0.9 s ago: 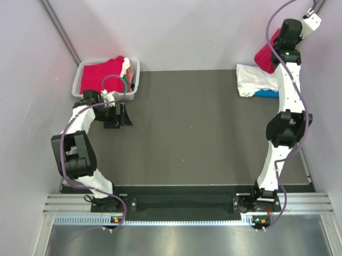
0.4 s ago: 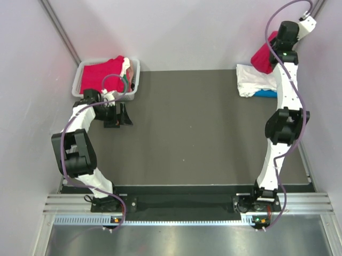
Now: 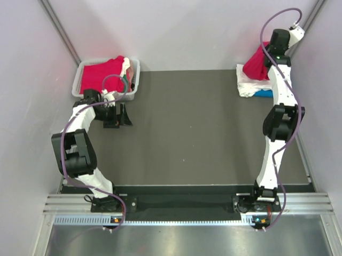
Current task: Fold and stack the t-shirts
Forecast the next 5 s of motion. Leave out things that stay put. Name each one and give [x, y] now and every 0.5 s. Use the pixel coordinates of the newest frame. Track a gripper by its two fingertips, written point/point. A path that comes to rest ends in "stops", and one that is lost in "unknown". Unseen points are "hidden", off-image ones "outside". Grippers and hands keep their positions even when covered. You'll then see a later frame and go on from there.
folded red t-shirt: [259, 63] [258, 70] [244, 62] [268, 60] [260, 58] [252, 64] [251, 67] [265, 64] [262, 61] [255, 67] [249, 78]
robot's right gripper: [270, 48]/[271, 49] [261, 55]/[261, 55] [255, 49]/[255, 49] [272, 45]/[273, 46] [275, 43]/[276, 44] [251, 47]/[251, 47] [270, 58]/[271, 58] [275, 51]/[275, 52] [275, 43]/[275, 43] [259, 54]/[260, 55] [256, 73]/[270, 82]

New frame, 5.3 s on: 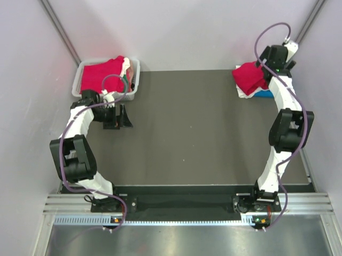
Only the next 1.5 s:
robot's right gripper: [261, 64]/[277, 73] [261, 66]/[275, 75] [258, 88]/[273, 96] [258, 64]/[275, 72]

